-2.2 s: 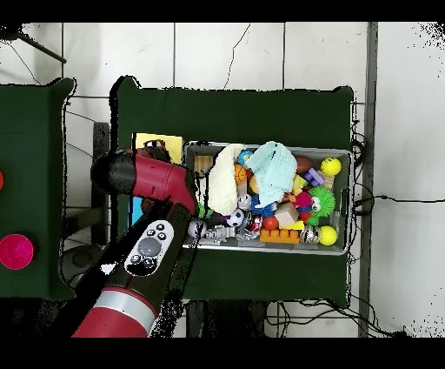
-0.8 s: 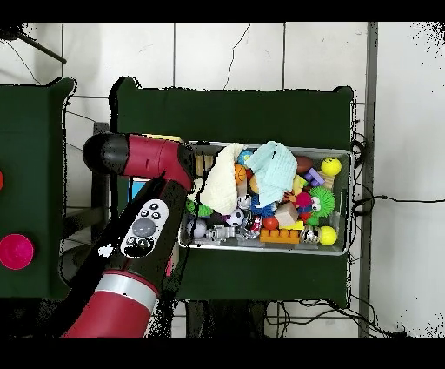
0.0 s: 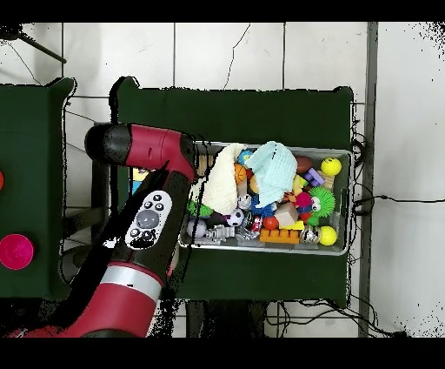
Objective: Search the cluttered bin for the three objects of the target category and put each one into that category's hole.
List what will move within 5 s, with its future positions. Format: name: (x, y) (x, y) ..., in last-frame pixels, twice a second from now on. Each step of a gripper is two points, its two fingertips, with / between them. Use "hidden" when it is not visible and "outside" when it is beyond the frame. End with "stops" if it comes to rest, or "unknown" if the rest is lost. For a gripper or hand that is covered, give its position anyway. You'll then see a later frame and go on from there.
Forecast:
multicolored patterned cloth: (151, 160) (151, 160) (151, 160) hidden (152, 151) (153, 149) (154, 150) hidden hidden hidden hidden
gripper: (167, 156)/(167, 156) (168, 156)/(168, 156) (168, 157)/(168, 157) (164, 162)/(164, 162) (166, 146)/(166, 146) (175, 127)/(175, 127) (179, 124)/(179, 124) (168, 134)/(168, 134) (151, 141)/(151, 141) (152, 139)/(152, 139) (168, 145)/(168, 145)

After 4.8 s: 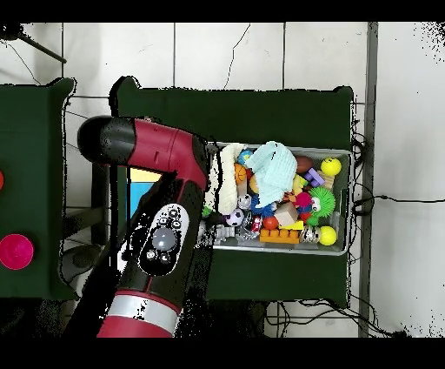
multicolored patterned cloth: hidden (155, 141) (150, 140) (145, 143) (146, 146) (149, 148) (152, 150) (150, 151) (149, 151) (150, 151) (153, 152)
gripper: (160, 139)/(160, 139) (173, 154)/(173, 154) (166, 163)/(166, 163) (151, 160)/(151, 160) (150, 163)/(150, 163) (165, 155)/(165, 155) (164, 154)/(164, 154) (164, 152)/(164, 152) (164, 151)/(164, 153) (165, 152)/(165, 153) (167, 155)/(168, 157)

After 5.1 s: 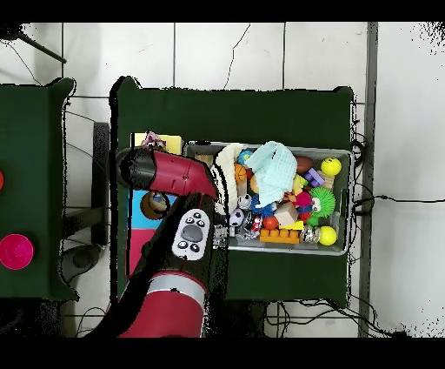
gripper: (167, 155)/(168, 158) (166, 156)/(167, 161) (166, 156)/(167, 163) (164, 159)/(166, 165) (183, 170)/(186, 178) (217, 177)/(217, 177) (222, 167)/(222, 167) (222, 150)/(222, 150) (191, 138)/(191, 139) (145, 132)/(152, 148) (129, 136)/(136, 152)

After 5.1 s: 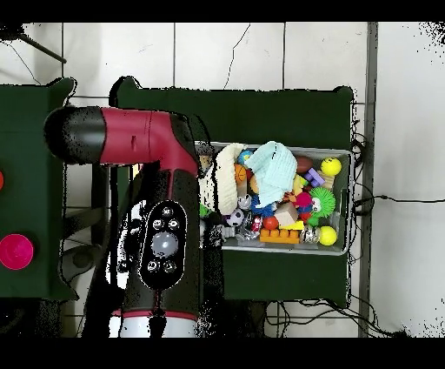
multicolored patterned cloth: (152, 156) (152, 156) (149, 156) hidden hidden hidden (154, 151) (156, 147) (159, 144) (160, 143) (163, 144)
gripper: (131, 137)/(137, 152) (147, 149)/(149, 153) (150, 158)/(150, 158) (133, 159)/(133, 159) (127, 161)/(127, 161) (156, 143)/(156, 143) (169, 139)/(169, 139) (163, 129)/(163, 129) (154, 131)/(154, 131) (153, 133)/(153, 133) (158, 142)/(158, 142)

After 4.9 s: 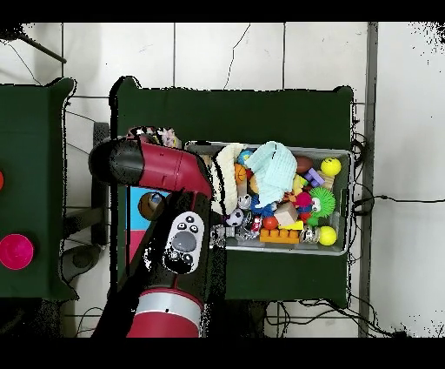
multicolored patterned cloth: (163, 143) (165, 145) (165, 145) (165, 147) (164, 150) (164, 154) (162, 157) (159, 159) stops
gripper: (158, 142)/(158, 142) (161, 145)/(161, 145) (161, 144)/(161, 144) (161, 145)/(161, 145) (160, 149)/(160, 149) (164, 157)/(164, 157) (163, 160)/(163, 160) (159, 163)/(159, 163) (155, 160)/(155, 160) (153, 149)/(153, 149) (153, 149)/(153, 149)

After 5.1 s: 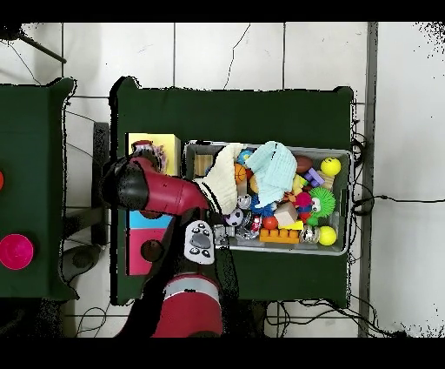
gripper: (153, 149)/(153, 149) (153, 149)/(153, 149) (155, 149)/(155, 149) (155, 149)/(155, 149) (157, 151)/(157, 151) (159, 162)/(159, 162) (164, 164)/(164, 164) (181, 171)/(181, 171) (189, 170)/(189, 170) (177, 170)/(177, 170) (162, 173)/(162, 173)

